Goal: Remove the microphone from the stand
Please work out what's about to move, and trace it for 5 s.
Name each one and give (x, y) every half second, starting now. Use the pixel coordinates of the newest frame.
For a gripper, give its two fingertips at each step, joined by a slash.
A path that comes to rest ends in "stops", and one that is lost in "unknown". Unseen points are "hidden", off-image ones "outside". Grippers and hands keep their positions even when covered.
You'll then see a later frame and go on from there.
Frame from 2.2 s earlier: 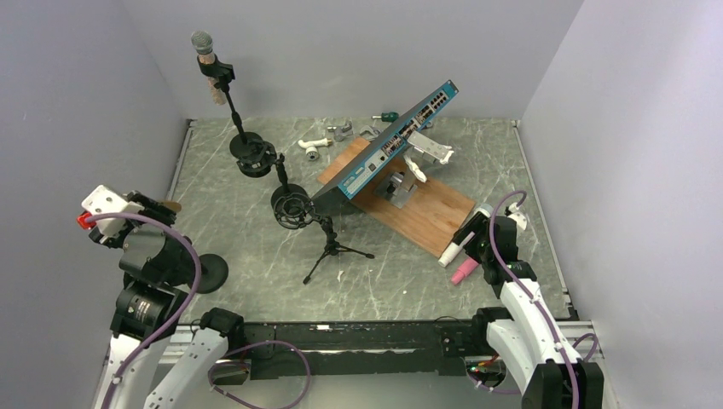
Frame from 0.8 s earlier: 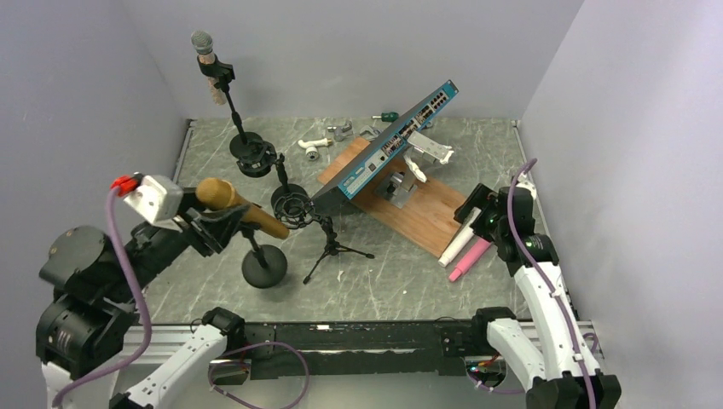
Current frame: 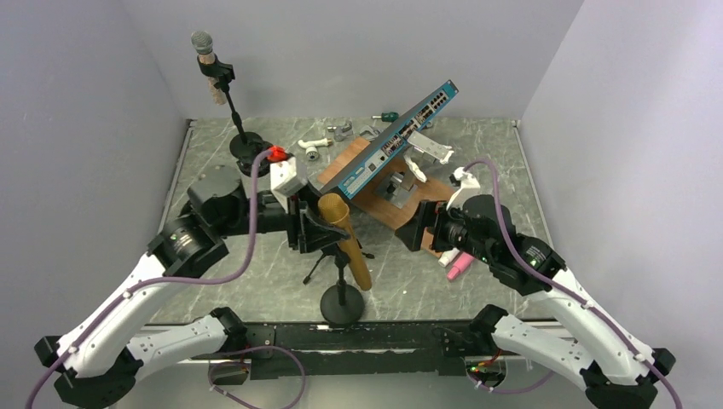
gold microphone: (345, 238) (347, 226) (347, 230) (347, 231) (345, 216) (353, 218) (353, 208) (353, 209) (357, 207) (358, 209) (364, 204)
black round-base microphone stand: (342, 284) (343, 284) (346, 284) (348, 284) (348, 259) stops
robot's left gripper: (345, 212)/(349, 231) (348, 205)/(355, 224) (346, 206)/(353, 226) (348, 206)/(354, 228) (347, 195)/(355, 217) (355, 196)/(363, 218) (335, 191)/(353, 231) (316, 214)/(337, 248) (331, 214)/(347, 252) (343, 210)/(351, 245) (350, 221)/(352, 235)
robot's right gripper: (397, 231)/(427, 228) (350, 267)/(374, 243) (377, 252)/(403, 230) (371, 255)/(399, 236) (375, 255)/(401, 236) (373, 257)/(400, 237) (343, 237)/(375, 212) (331, 216)/(366, 190) (341, 205)/(356, 195) stops

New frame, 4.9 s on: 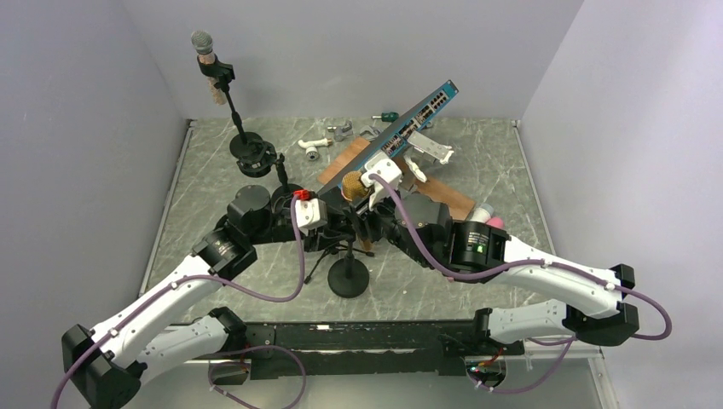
gold microphone: (359, 208) (396, 184) (417, 199) (423, 204) (433, 207) (434, 208) (435, 210) (431, 211) (431, 224) (472, 242) (486, 250)
black round-base microphone stand: (349, 261) (343, 264) (310, 277) (257, 233) (255, 222) (257, 217) stops
robot's left gripper: (350, 221)/(352, 235) (342, 228)/(344, 244) (307, 223)/(315, 237) (230, 190)/(247, 193) (208, 166)/(226, 163) (223, 163)/(240, 161) (230, 180)/(245, 176) (240, 204)/(254, 199) (235, 200)/(270, 193) (220, 177)/(259, 175) (221, 180)/(261, 181)
robot's right gripper: (344, 208)/(357, 198) (396, 177)/(412, 171) (404, 191)/(419, 186) (409, 197)/(424, 193) (418, 198)/(432, 195) (418, 200)/(432, 196) (419, 202)/(433, 198) (414, 203)/(429, 200) (421, 215)/(436, 214) (474, 221)/(487, 227) (493, 234)/(502, 244)

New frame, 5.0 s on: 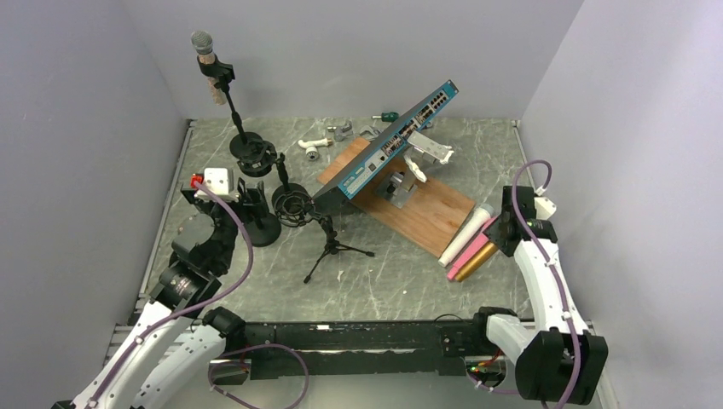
black round-base microphone stand: (235, 114) (235, 114) (235, 114) (235, 114) (235, 114) (235, 114) (235, 114) (235, 114) (235, 114) (233, 115) (217, 128)
robot's left gripper: (220, 180)/(260, 181) (219, 180)/(259, 181) (217, 181)/(257, 180) (220, 181)/(258, 180) (221, 182)/(259, 180) (219, 188)/(257, 184) (206, 157)/(247, 152) (196, 94)/(236, 85) (184, 60)/(220, 50) (192, 55)/(205, 52) (172, 75)/(186, 71)
robot's right gripper: (492, 236)/(502, 246) (496, 252)/(504, 262) (490, 252)/(498, 263) (487, 247)/(500, 266) (484, 232)/(505, 259) (417, 232)/(439, 239) (396, 250)/(421, 248) stops

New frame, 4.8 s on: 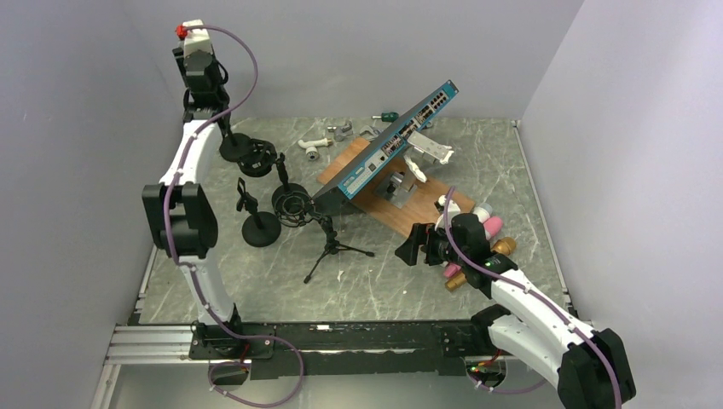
glittery microphone with silver head: hidden (159, 124) (196, 174) hidden hidden (242, 200) (254, 203) (259, 207) stops
black round-base microphone stand: (225, 116) (199, 152) (220, 225) (254, 231) (259, 234) (263, 237) (271, 245) (276, 252) stops
robot's left gripper: (184, 62)/(198, 59) (145, 106)/(159, 99) (184, 164)/(199, 157) (207, 179)/(223, 173) (214, 192)/(230, 188) (235, 191)/(252, 191) (252, 196)/(268, 198) (249, 195)/(280, 200) (214, 187)/(256, 189) (176, 188)/(215, 183) (176, 189)/(216, 186)
robot's right gripper: (396, 251)/(420, 248) (395, 250)/(419, 246) (391, 257)/(416, 254) (383, 261)/(409, 256) (352, 277)/(377, 259) (295, 287)/(321, 257) (290, 278)/(319, 249) (293, 273)/(324, 246) (263, 262)/(299, 236) (239, 240)/(282, 222) (251, 232)/(280, 220)

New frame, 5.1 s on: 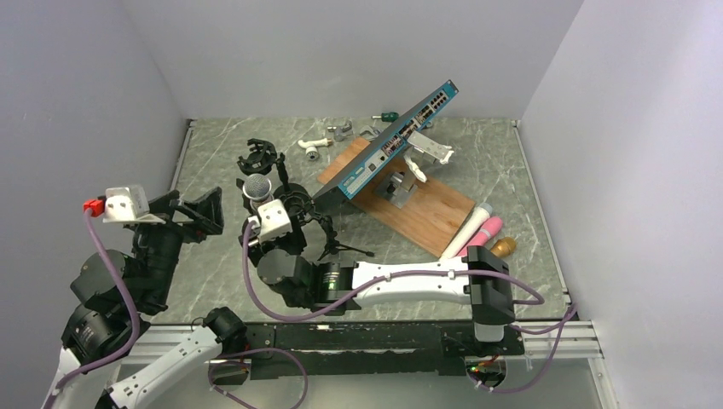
glittery microphone with silver head: (263, 209) (262, 215) (259, 216) (261, 214) (259, 215) (257, 216) (255, 216) (250, 209) (246, 201) (245, 207) (244, 208)
black round-base microphone stand: (276, 252) (274, 257) (273, 258) (273, 258) (273, 258) (273, 257) (271, 257) (268, 253) (261, 247) (265, 250) (267, 251)
robot's left gripper: (179, 189)/(219, 186) (213, 184)/(253, 190) (243, 189)/(270, 195) (251, 190)/(270, 195) (248, 190)/(270, 196) (245, 191)/(267, 196) (241, 192)/(262, 196) (238, 184)/(261, 189) (232, 170)/(256, 178) (233, 180)/(256, 187) (229, 181)/(252, 184)
robot's right gripper: (253, 233)/(279, 221) (258, 243)/(275, 228) (258, 244)/(273, 228) (259, 244)/(274, 227) (256, 242)/(289, 218) (258, 240)/(277, 226) (258, 237)/(272, 228) (254, 240)/(271, 227) (247, 234)/(266, 222) (252, 238)/(270, 225) (249, 248)/(284, 222)

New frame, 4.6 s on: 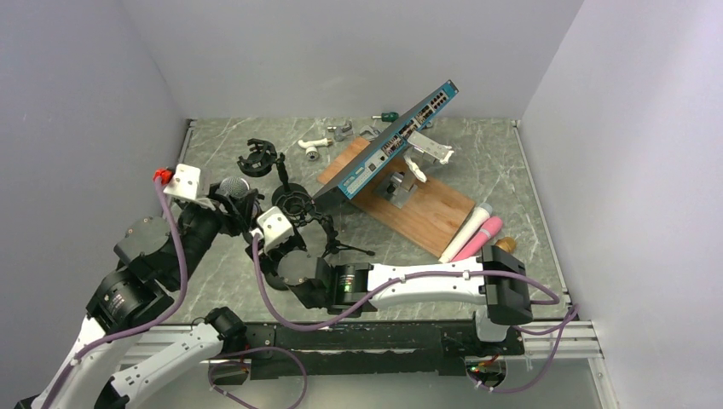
glittery microphone with silver head: (245, 209) (243, 208) (243, 208) (232, 196) (196, 180) (150, 174) (139, 190) (144, 193) stops
robot's left gripper: (233, 183)/(255, 188) (229, 181)/(251, 184) (228, 181)/(251, 184) (221, 176)/(244, 178) (156, 132)/(182, 140) (134, 149)/(163, 153) (108, 167)/(139, 168) (119, 170)/(149, 171) stops
robot's right gripper: (254, 240)/(272, 227) (247, 245)/(283, 220) (248, 240)/(280, 219) (256, 235)/(269, 226) (253, 235)/(271, 222) (252, 236)/(271, 222) (239, 240)/(275, 213) (241, 214)/(258, 201) (245, 212)/(248, 209) (247, 207)/(249, 205) (247, 203)/(252, 199)

